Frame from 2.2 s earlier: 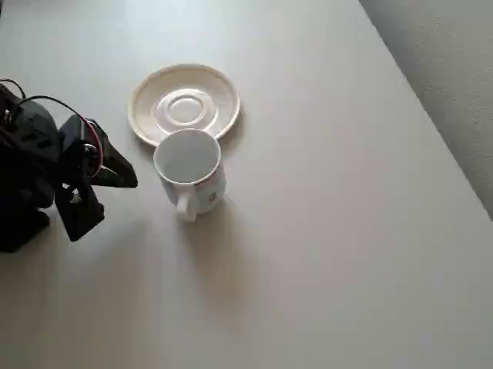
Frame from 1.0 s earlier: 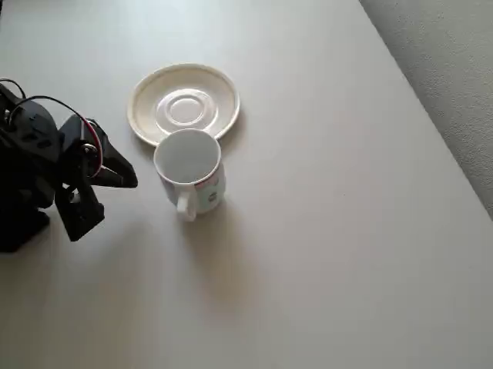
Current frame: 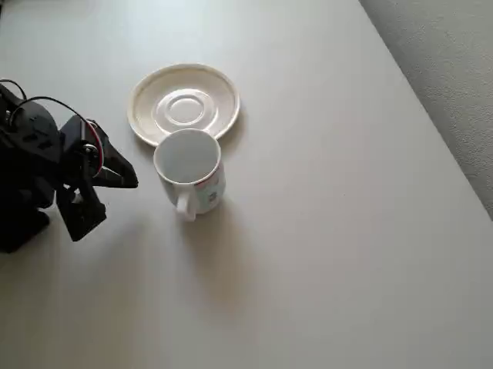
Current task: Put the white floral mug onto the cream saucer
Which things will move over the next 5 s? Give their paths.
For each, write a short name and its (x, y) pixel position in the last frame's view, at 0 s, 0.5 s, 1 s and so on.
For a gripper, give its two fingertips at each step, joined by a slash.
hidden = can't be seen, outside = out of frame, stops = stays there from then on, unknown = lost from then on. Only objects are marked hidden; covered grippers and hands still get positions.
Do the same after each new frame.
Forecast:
white floral mug: (190, 173) (190, 173) (190, 173) (193, 172) (205, 164) (200, 163) (188, 165) (175, 162) (167, 132) (165, 96) (168, 83)
black robot gripper: (138, 183)/(136, 187) (150, 159)/(147, 162) (167, 157)/(162, 160) (188, 179)/(177, 186) (200, 173)/(175, 193) (196, 173)/(174, 189) (180, 175)/(172, 184) (162, 168)/(156, 176) (156, 138)/(150, 145) (157, 102)/(150, 109) (162, 88)/(153, 100)

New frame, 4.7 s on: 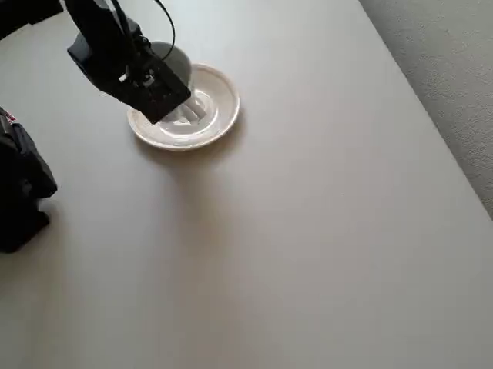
white floral mug: (165, 83) (171, 83) (176, 82) stops
black robot gripper: (157, 88)/(151, 96) (165, 87)/(155, 103) (172, 86)/(159, 109) (173, 85)/(157, 113) (154, 81)/(146, 98) (135, 144)/(132, 149) (132, 185)/(130, 189) stops

